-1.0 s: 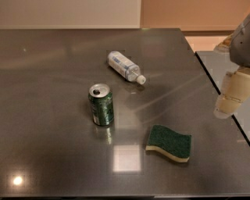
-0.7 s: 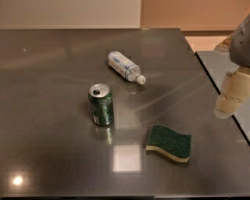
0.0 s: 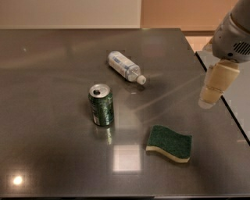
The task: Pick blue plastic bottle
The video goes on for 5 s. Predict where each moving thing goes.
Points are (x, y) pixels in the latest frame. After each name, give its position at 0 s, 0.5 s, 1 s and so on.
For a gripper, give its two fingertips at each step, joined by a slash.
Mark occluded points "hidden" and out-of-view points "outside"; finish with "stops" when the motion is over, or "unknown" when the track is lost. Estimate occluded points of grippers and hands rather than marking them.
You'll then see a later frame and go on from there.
clear plastic bottle with blue label: (125, 67) (125, 67) (125, 67) (125, 67) (125, 67) (125, 67) (125, 67) (125, 67) (125, 67) (125, 66) (124, 62)
robot gripper: (204, 105)/(204, 49) (181, 95)/(193, 46) (157, 84)/(181, 43) (141, 79)/(170, 46) (129, 76)/(161, 49) (121, 76)/(154, 52) (116, 76)/(150, 55) (113, 77)/(144, 58) (112, 77)/(139, 61) (118, 74)/(134, 63) (120, 69)/(134, 58)

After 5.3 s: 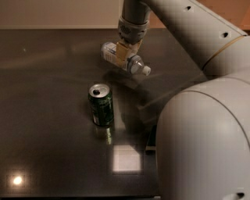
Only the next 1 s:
clear plastic bottle with blue label: (124, 59) (124, 48) (123, 38)
robot gripper: (120, 65)/(134, 54) (122, 57)/(133, 45) (123, 49)/(132, 37)

